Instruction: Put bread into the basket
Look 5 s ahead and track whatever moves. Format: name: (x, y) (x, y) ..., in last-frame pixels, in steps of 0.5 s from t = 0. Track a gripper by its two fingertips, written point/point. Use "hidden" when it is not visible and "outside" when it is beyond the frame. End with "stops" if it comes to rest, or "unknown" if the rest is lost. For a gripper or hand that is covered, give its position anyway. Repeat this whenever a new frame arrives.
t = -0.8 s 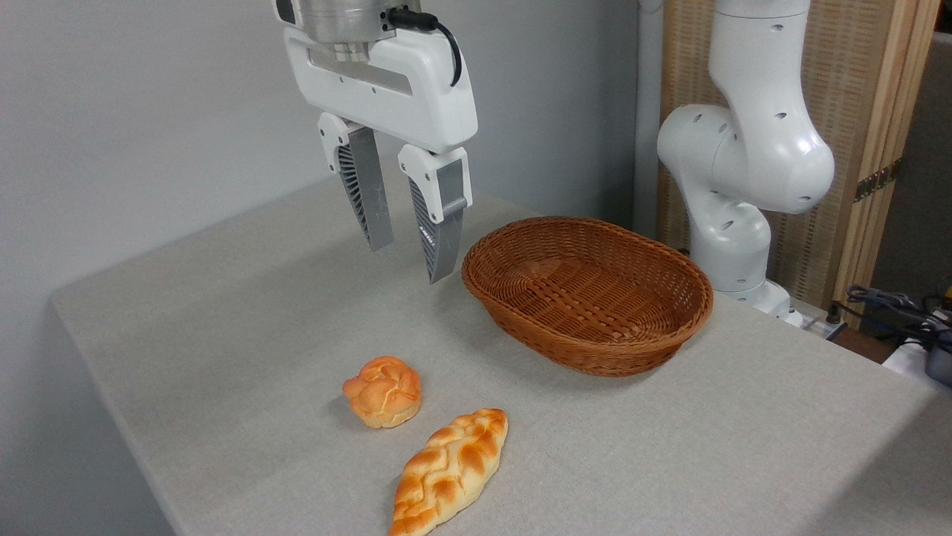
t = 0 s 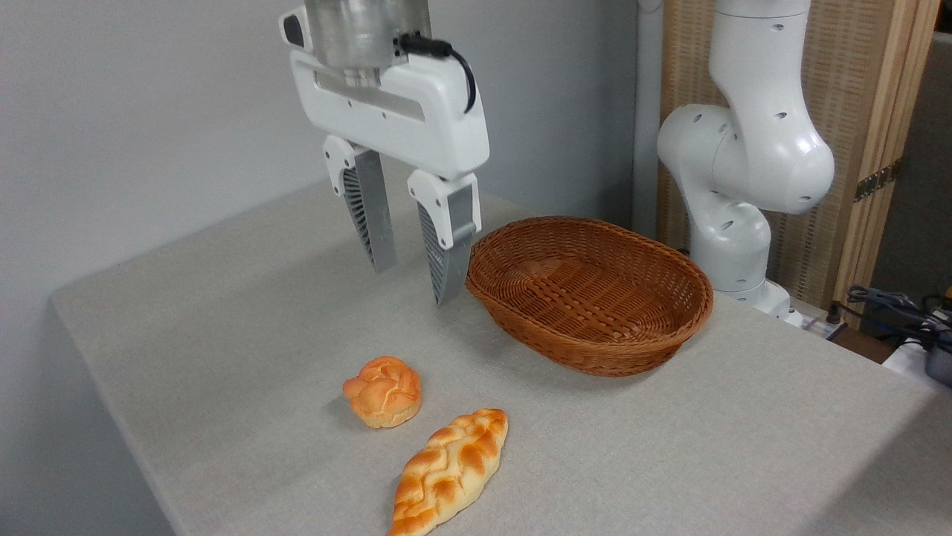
round bread bun: (384, 392) (384, 392) (384, 392) (384, 392) (385, 392) (401, 358) (421, 316) (533, 244) (534, 266) (540, 277) (540, 277)
robot gripper: (387, 268)/(448, 302) (392, 309)/(442, 346) (380, 340)/(417, 378) (381, 362)/(414, 394) (386, 370)/(416, 397) (403, 334)/(430, 358) (424, 289)/(448, 308) (538, 228)/(547, 238) (538, 250)/(547, 262) (531, 249)/(544, 272) (427, 213)/(467, 244)

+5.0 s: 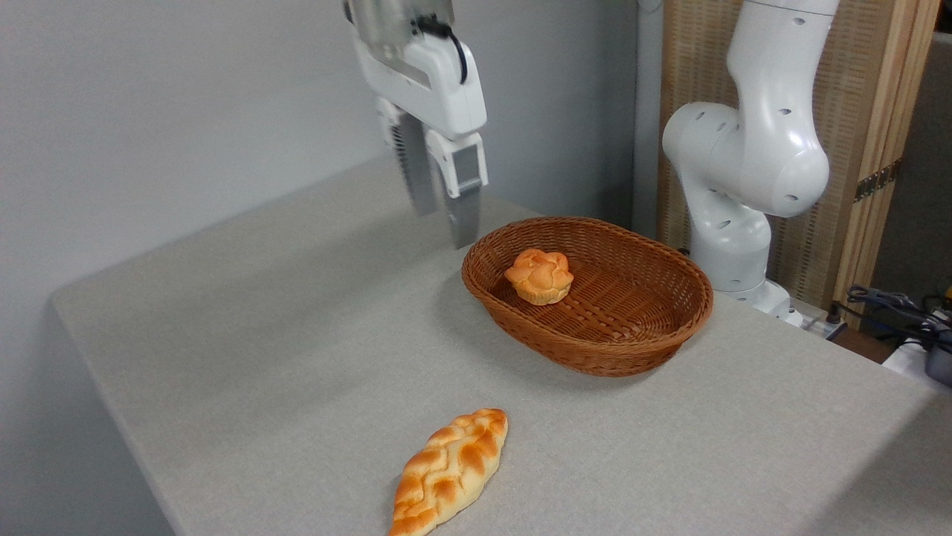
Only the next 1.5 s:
robot gripper: (427, 213)/(467, 244) (388, 220)/(432, 254) (361, 225)/(408, 261) (366, 235)/(415, 271)

